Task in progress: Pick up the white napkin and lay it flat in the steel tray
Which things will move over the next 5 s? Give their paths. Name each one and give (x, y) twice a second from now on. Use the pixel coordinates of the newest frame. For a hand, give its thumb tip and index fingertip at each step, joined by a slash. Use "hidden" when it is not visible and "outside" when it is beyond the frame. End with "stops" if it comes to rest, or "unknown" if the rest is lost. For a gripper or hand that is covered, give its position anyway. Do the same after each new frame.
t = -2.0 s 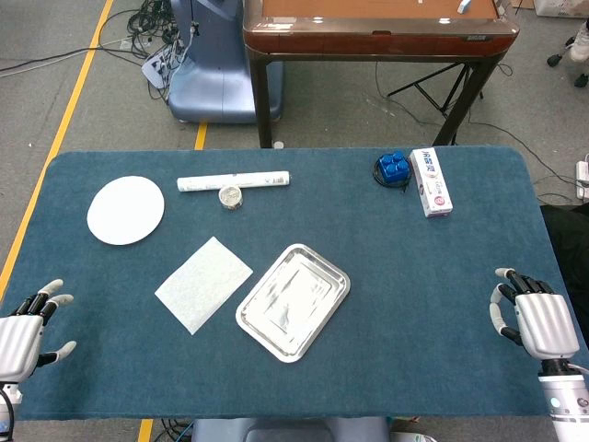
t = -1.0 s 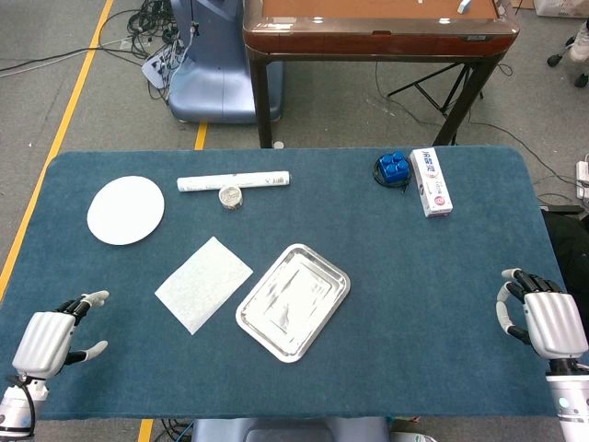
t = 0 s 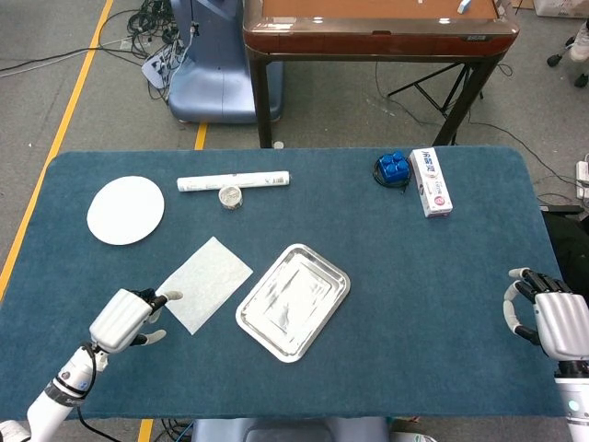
left robot hand: (164, 332)/(180, 296) (173, 329)/(191, 294) (175, 327)/(191, 297) (172, 328)/(187, 299) (173, 329)/(183, 304) (178, 320)/(186, 304) (173, 322)/(180, 306) (173, 324)/(180, 308) (175, 326)/(182, 309) (179, 325)/(188, 311) (182, 325)/(191, 312)

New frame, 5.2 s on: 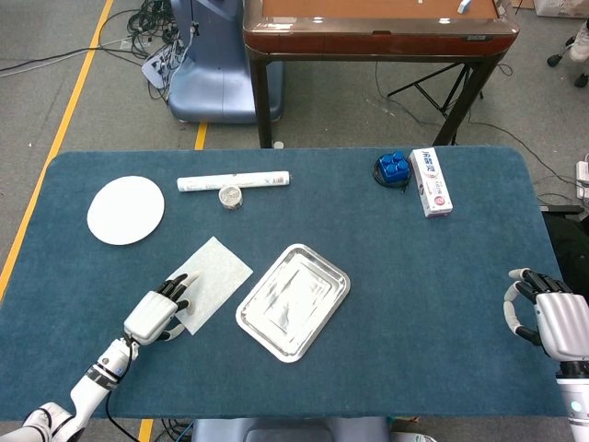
white napkin: (203, 285) (204, 283) (204, 283) (207, 278) (211, 271) (229, 286) (250, 307) (264, 321) (274, 319) (286, 320) (294, 317)
left robot hand: (183, 324)/(191, 312) (185, 322)/(191, 313) (185, 320)/(190, 315) (183, 310)/(186, 305) (188, 294)/(189, 289) (202, 306)/(204, 301) (219, 324)/(221, 320) (233, 335)/(235, 331) (239, 335)/(242, 331) (257, 343)/(260, 338) (265, 344)/(271, 336)

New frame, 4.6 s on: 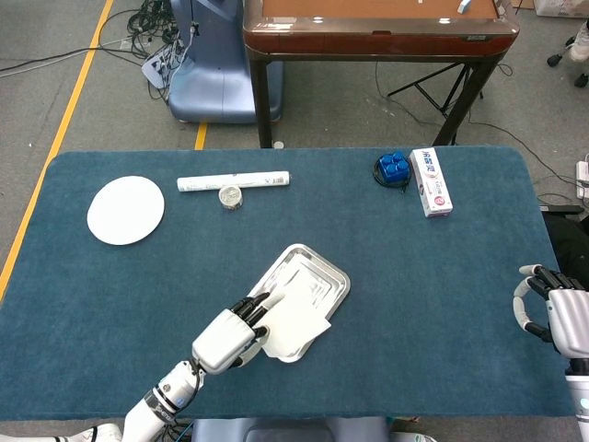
white napkin: (289, 321) (295, 316) (300, 297) stops
left robot hand: (260, 344)/(262, 341) (266, 344)/(273, 334) (266, 351)/(289, 320) (254, 342)/(279, 309) (257, 332)/(284, 307) (261, 330)/(287, 308) (265, 330)/(287, 308) (267, 330)/(286, 308) (268, 331)/(286, 310) (270, 332)/(286, 313) (271, 333)/(286, 315)
right robot hand: (517, 298)/(517, 295) (517, 298)/(517, 295) (519, 298)/(519, 294) (519, 297)/(519, 293) (519, 296)/(519, 293) (523, 296)/(523, 292) (527, 294)/(527, 291) (528, 294)/(529, 290) stops

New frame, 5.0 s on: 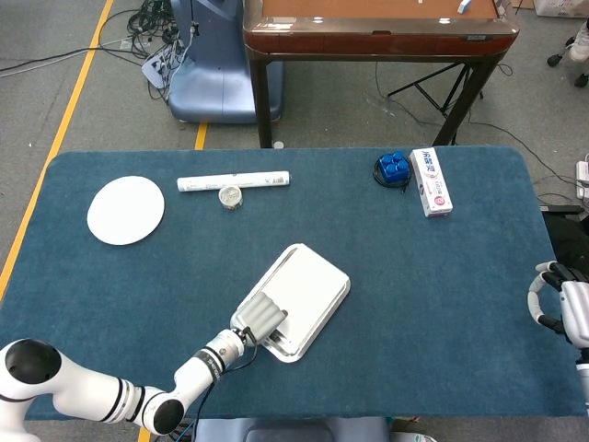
left robot hand: (271, 333)/(286, 315) (271, 334)/(286, 317) (270, 335)/(285, 318) (270, 335)/(285, 318) (273, 332)/(288, 313) (272, 332)/(288, 312) (269, 333)/(284, 315) (265, 333)/(281, 315) (264, 334)/(280, 315) (260, 325)/(276, 306) (208, 293)/(224, 268)

